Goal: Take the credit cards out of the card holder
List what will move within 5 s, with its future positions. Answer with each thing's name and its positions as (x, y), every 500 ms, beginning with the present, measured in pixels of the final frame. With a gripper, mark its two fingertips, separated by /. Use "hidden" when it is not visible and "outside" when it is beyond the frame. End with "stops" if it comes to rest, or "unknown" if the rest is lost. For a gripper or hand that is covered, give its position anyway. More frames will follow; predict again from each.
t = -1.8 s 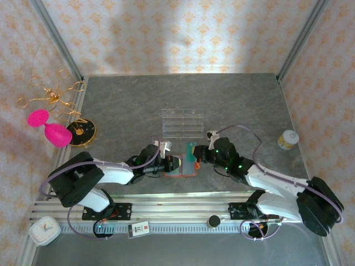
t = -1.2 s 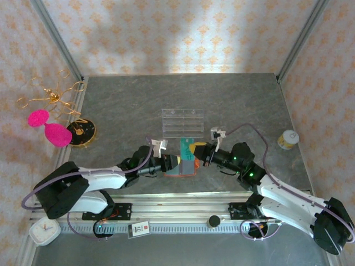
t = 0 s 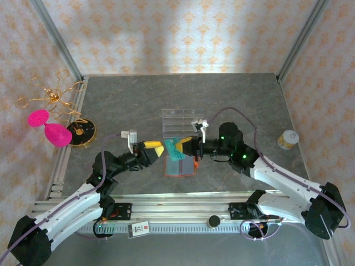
teal VIP card: (175, 149) (169, 151) (164, 154) (160, 149) (160, 137) (168, 114) (172, 106) (172, 106) (172, 107) (172, 108) (172, 110)
robot's left gripper: (161, 143)/(163, 147) (163, 147)/(163, 149) (158, 148)/(158, 148) (152, 142)/(152, 142) (152, 137)/(152, 138) (150, 135)/(154, 139) (149, 136)/(155, 139) (147, 133)/(157, 135) stops
robot's right gripper: (177, 145)/(177, 145) (169, 152)/(169, 152) (169, 150)/(172, 144) (167, 149)/(169, 144) (163, 142)/(163, 142) (171, 111)/(171, 111) (175, 107)/(175, 107) (176, 105)/(176, 105) (175, 107)/(175, 107) stops

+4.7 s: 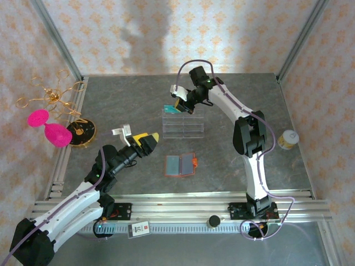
robot's left gripper: (147, 134)/(157, 134) (149, 134)/(158, 134) (147, 134)/(155, 134) (144, 138)/(151, 135) (143, 144)/(151, 140) (144, 146)/(151, 143) (157, 156)/(158, 155) (171, 160)/(171, 160) (180, 162)/(181, 162) (152, 153)/(158, 152) (152, 156)/(158, 155)
robot's right gripper: (176, 109)/(176, 109) (176, 109)/(176, 108) (173, 106)/(175, 101) (161, 131)/(166, 127) (168, 159)/(174, 156) (172, 161)/(174, 160) (174, 161)/(174, 161) (174, 160)/(175, 160) (182, 153)/(189, 152) (170, 166)/(176, 164) (173, 168)/(174, 168)

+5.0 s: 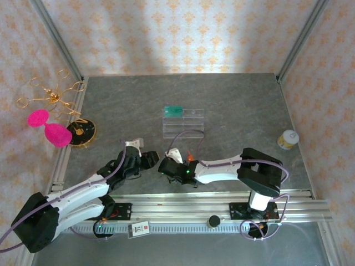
teal VIP card: hidden (171, 167) (171, 168) (173, 167) (173, 167) (174, 167) (173, 167) (175, 168) (178, 168) stops
robot's left gripper: (152, 156)/(158, 155) (163, 162)/(163, 162) (177, 163)/(177, 163) (185, 166)/(185, 166) (175, 161)/(175, 161) (168, 165)/(168, 165) (168, 165)/(168, 165) (168, 165)/(168, 165) (168, 165)/(168, 165) (169, 163)/(169, 163) (174, 166)/(174, 166)
robot's right gripper: (173, 169)/(174, 168) (177, 163)/(177, 163) (178, 161)/(183, 161) (187, 160)/(188, 160) (194, 165)/(194, 165) (193, 164)/(195, 164) (174, 159)/(177, 159) (179, 164)/(181, 164) (182, 164)/(182, 164) (187, 166)/(187, 166) (186, 166)/(187, 166)

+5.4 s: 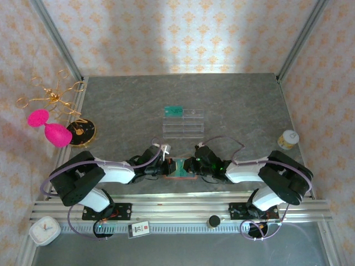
teal VIP card: (180, 168) (186, 160) (188, 143) (184, 119) (177, 106) (172, 101) (172, 105) (172, 109) stops
robot's left gripper: (176, 166)/(177, 166) (176, 166)/(177, 166) (177, 162)/(179, 162) (167, 155)/(173, 155) (166, 156)/(172, 156) (168, 156)/(175, 156) (169, 158)/(175, 158) (169, 158)/(175, 158) (169, 157)/(175, 156) (154, 152)/(162, 151) (148, 156)/(156, 154)
robot's right gripper: (184, 165)/(185, 165) (192, 161)/(192, 161) (192, 146)/(192, 146) (182, 109)/(182, 109) (171, 100)/(171, 100) (171, 99)/(171, 99) (171, 103)/(171, 103) (172, 106)/(172, 106) (167, 104)/(170, 99) (170, 125)/(176, 123) (166, 165)/(172, 162)

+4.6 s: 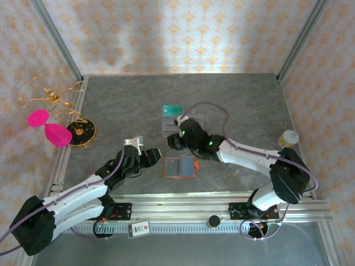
robot's left gripper: (151, 153)/(159, 151) (148, 157)/(156, 155) (148, 158)/(155, 156) (155, 163)/(158, 162) (166, 167)/(166, 167) (176, 165)/(177, 165) (180, 163)/(180, 163) (169, 161)/(170, 161) (166, 166)/(166, 166) (169, 165)/(169, 164) (169, 165)/(169, 165)
robot's right gripper: (169, 138)/(175, 136) (166, 167)/(173, 164) (170, 167)/(172, 166) (172, 167)/(172, 167) (168, 166)/(171, 165) (180, 159)/(184, 158) (182, 162)/(182, 162) (188, 168)/(188, 168) (188, 168)/(188, 168) (188, 168)/(189, 168) (173, 156)/(177, 156)

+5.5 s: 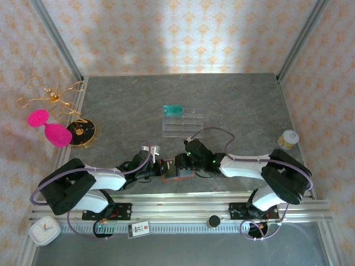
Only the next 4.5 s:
black card: (171, 168) (171, 168) (173, 168) (175, 168) (176, 168) (187, 163) (181, 137) (174, 110) (170, 108) (170, 110)
robot's left gripper: (169, 165)/(169, 165) (169, 165)/(169, 165) (169, 165)/(169, 165) (169, 166)/(169, 166) (170, 166)/(170, 166) (170, 165)/(170, 165) (170, 156)/(176, 156) (167, 158)/(174, 158) (162, 157)/(169, 156) (158, 159)/(165, 157)
robot's right gripper: (176, 161)/(178, 161) (176, 164)/(178, 164) (178, 165)/(178, 165) (181, 165)/(182, 165) (179, 166)/(181, 166) (189, 160)/(189, 160) (184, 134)/(184, 134) (179, 106)/(179, 106) (169, 109)/(169, 109) (173, 112)/(173, 112)

